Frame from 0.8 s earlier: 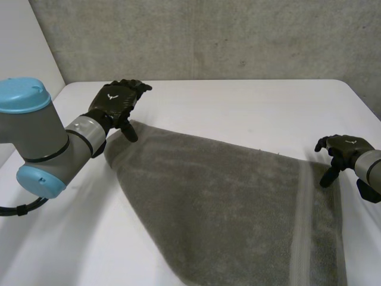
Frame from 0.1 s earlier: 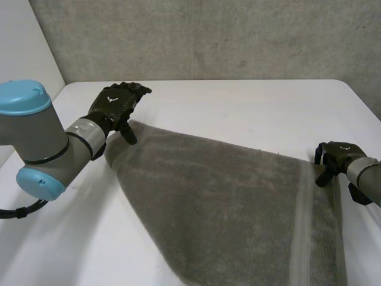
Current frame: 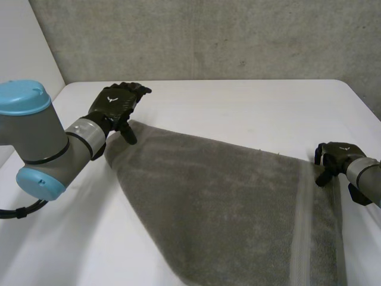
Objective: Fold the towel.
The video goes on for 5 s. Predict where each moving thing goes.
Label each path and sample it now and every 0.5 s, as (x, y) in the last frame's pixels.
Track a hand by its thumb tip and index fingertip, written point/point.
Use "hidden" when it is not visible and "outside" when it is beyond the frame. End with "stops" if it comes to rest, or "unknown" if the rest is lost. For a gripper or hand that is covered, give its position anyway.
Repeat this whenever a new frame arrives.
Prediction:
gray towel: (232, 207) (233, 200) (230, 177) (233, 170) (237, 157) (236, 138) (230, 124) (211, 135) (192, 146) (189, 159) (190, 163)
left robot hand: (133, 142)/(151, 91) (132, 137)/(149, 85) (158, 146)/(177, 103) (170, 148)/(188, 116) (180, 146)/(191, 134) (180, 136)/(194, 115) (175, 128)/(195, 91) (165, 149)/(181, 115) (154, 169)/(167, 139) (153, 193)/(167, 161) (126, 181)/(142, 155)
right robot hand: (319, 184)/(317, 164) (326, 145)/(320, 135) (307, 101)/(299, 87) (304, 80)/(296, 66) (308, 57)/(300, 45) (302, 31)/(296, 20) (293, 19)/(286, 9) (284, 70)/(274, 57) (275, 121)/(262, 104) (292, 181)/(268, 148) (293, 195)/(269, 155)

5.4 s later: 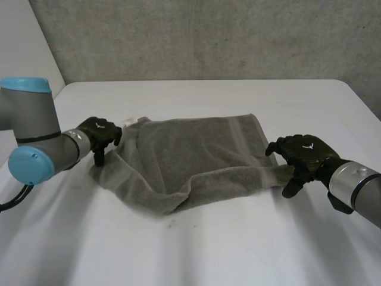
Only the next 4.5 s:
gray towel: (189, 163) (189, 163) (189, 163) (188, 162) (188, 145) (195, 85) (197, 114) (192, 84) (205, 169) (205, 187)
left robot hand: (99, 164)/(116, 144) (105, 175)/(123, 157) (103, 173)/(118, 160) (89, 158)/(106, 141) (79, 150)/(92, 131) outside (56, 66)/(63, 53) (61, 85)/(69, 75) (40, 183)/(52, 174) (81, 176)/(95, 154)
right robot hand: (286, 195)/(267, 154) (289, 199)/(271, 160) (290, 200)/(271, 160) (294, 181)/(278, 148) (292, 170)/(285, 158) outside (336, 51)/(325, 34) (325, 93)/(312, 77) (358, 192)/(339, 176) (339, 175)/(322, 159)

